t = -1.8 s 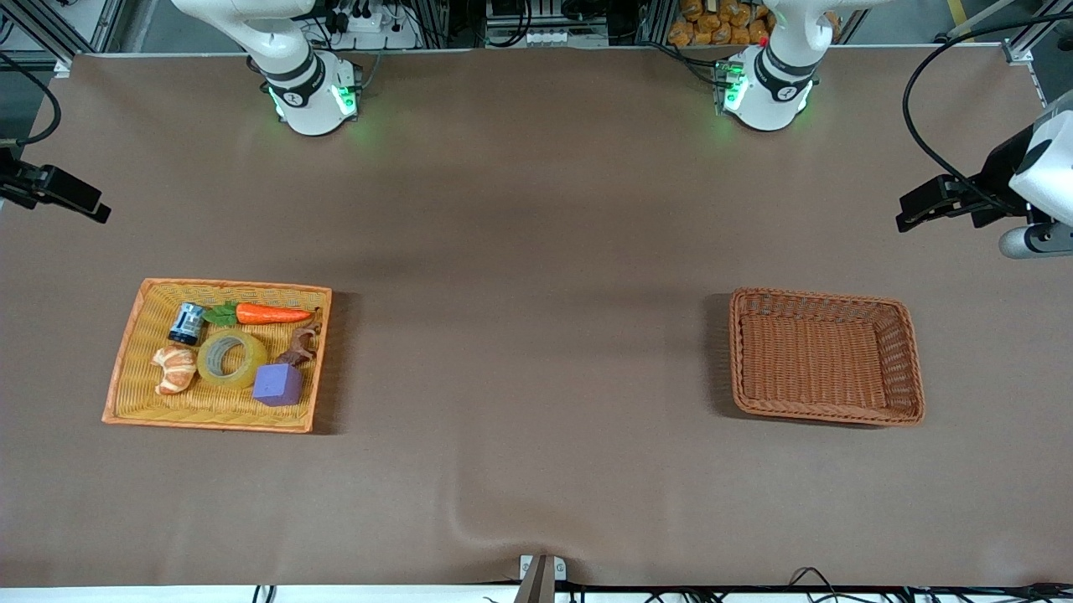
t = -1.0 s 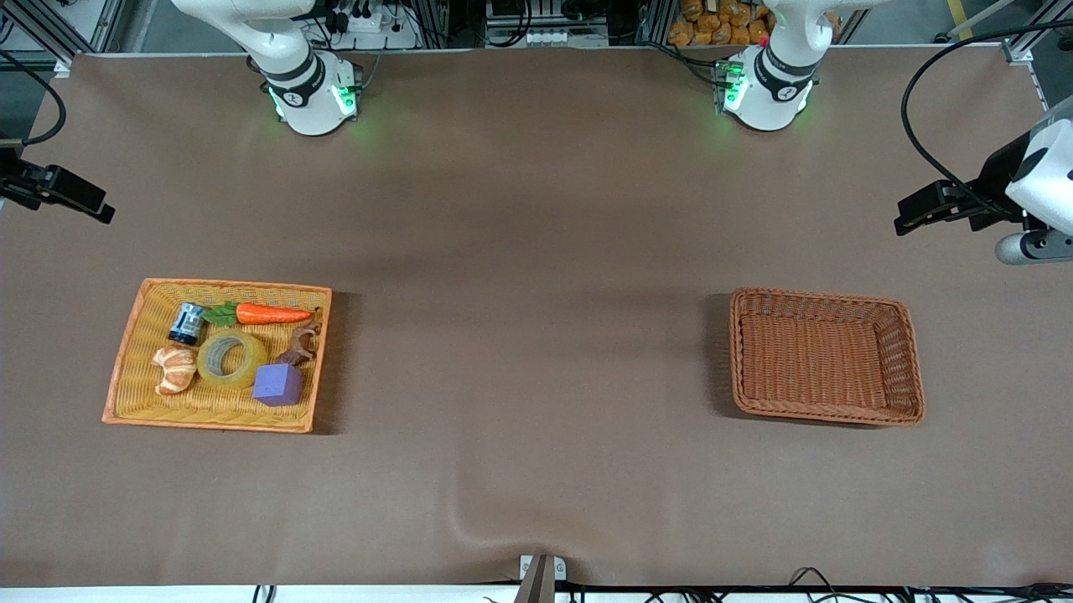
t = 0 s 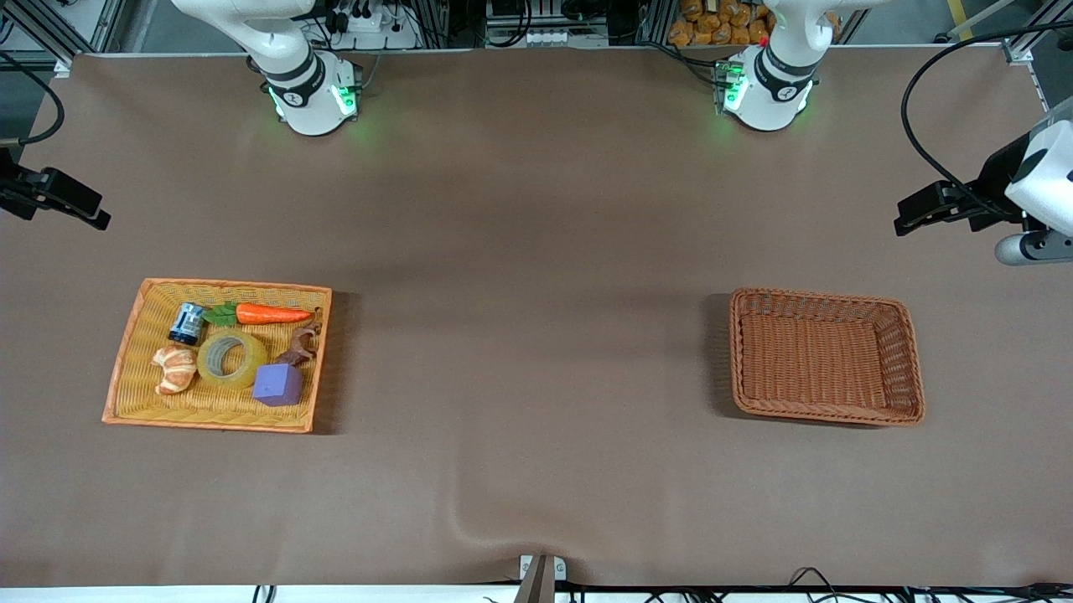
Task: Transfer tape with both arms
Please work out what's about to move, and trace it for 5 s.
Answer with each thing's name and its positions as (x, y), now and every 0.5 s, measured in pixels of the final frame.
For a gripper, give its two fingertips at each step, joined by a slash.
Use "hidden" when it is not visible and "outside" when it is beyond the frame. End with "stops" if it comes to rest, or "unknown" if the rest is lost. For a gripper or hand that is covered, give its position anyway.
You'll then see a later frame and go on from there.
yellow tape roll: (233, 358) (233, 358) (233, 358) (233, 358) (237, 360) (268, 349) (303, 336) (338, 323) (492, 302) (532, 316) (543, 320)
robot's left gripper: (899, 230)/(967, 225) (899, 230)/(967, 225) (900, 230)/(968, 225) (900, 231)/(968, 226) (900, 231)/(968, 226) (900, 231)/(968, 226) (899, 232)/(967, 227) (899, 233)/(967, 227) (889, 242)/(955, 237) (868, 261)/(931, 257) (838, 274)/(898, 272)
robot's right gripper: (36, 214)/(104, 223) (97, 277)/(161, 275) (187, 343)/(239, 325) (214, 358)/(259, 342) (223, 351)/(262, 338) (247, 346)/(258, 343) (215, 343)/(226, 338) (332, 310)/(345, 306) (537, 293)/(549, 292) (554, 316)/(579, 314) (416, 318)/(472, 314)

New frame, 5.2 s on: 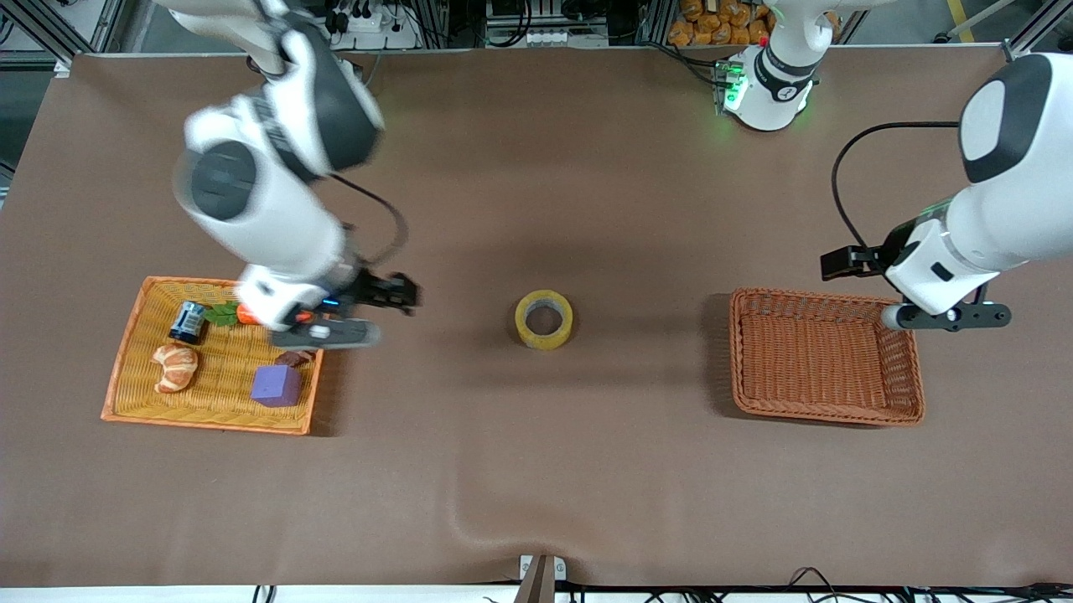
yellow tape roll: (543, 320) (543, 320) (543, 320) (543, 320) (543, 320) (543, 320) (547, 327) (588, 340) (702, 354) (793, 360) (803, 363)
robot's left gripper: (826, 275)/(886, 274) (775, 280)/(834, 276) (690, 294)/(742, 282) (590, 289)/(637, 276) (557, 305)/(600, 290) (546, 311)/(586, 297) (559, 312)/(569, 309) (598, 340)/(609, 337) (720, 350)/(732, 348) (836, 357)/(847, 358) (818, 364)/(831, 365)
robot's right gripper: (347, 313)/(404, 309) (162, 270)/(223, 261) (47, 216)/(115, 216) (20, 185)/(86, 194) (22, 187)/(90, 194) (18, 192)/(88, 197) stops

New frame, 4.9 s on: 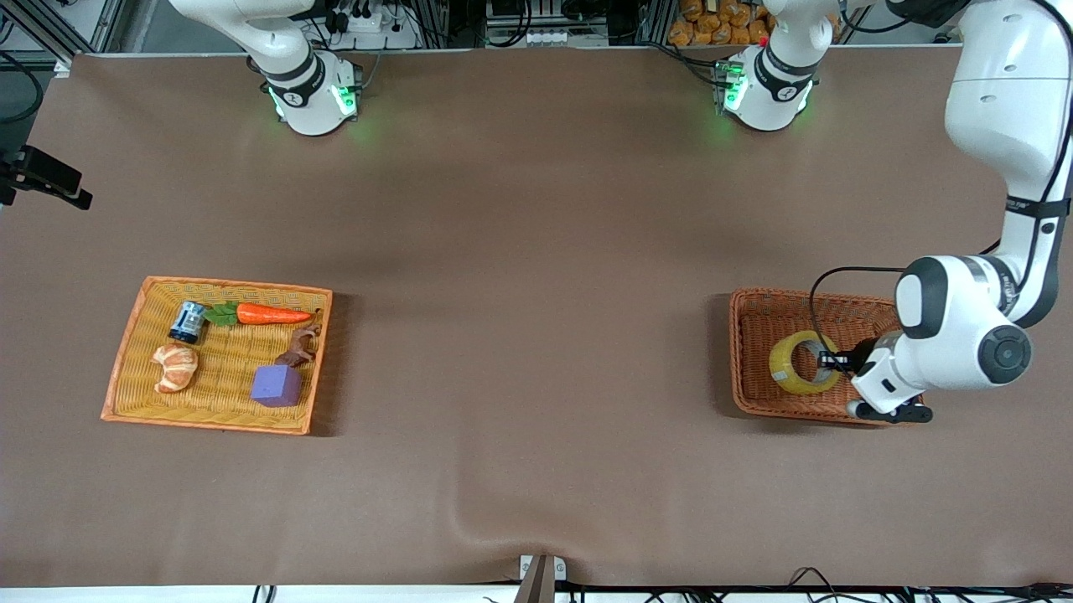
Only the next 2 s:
robot's left gripper: (823, 364)/(834, 364) (831, 368)/(872, 369) (898, 303)/(962, 301) (916, 242)/(985, 239) (907, 218)/(977, 214)

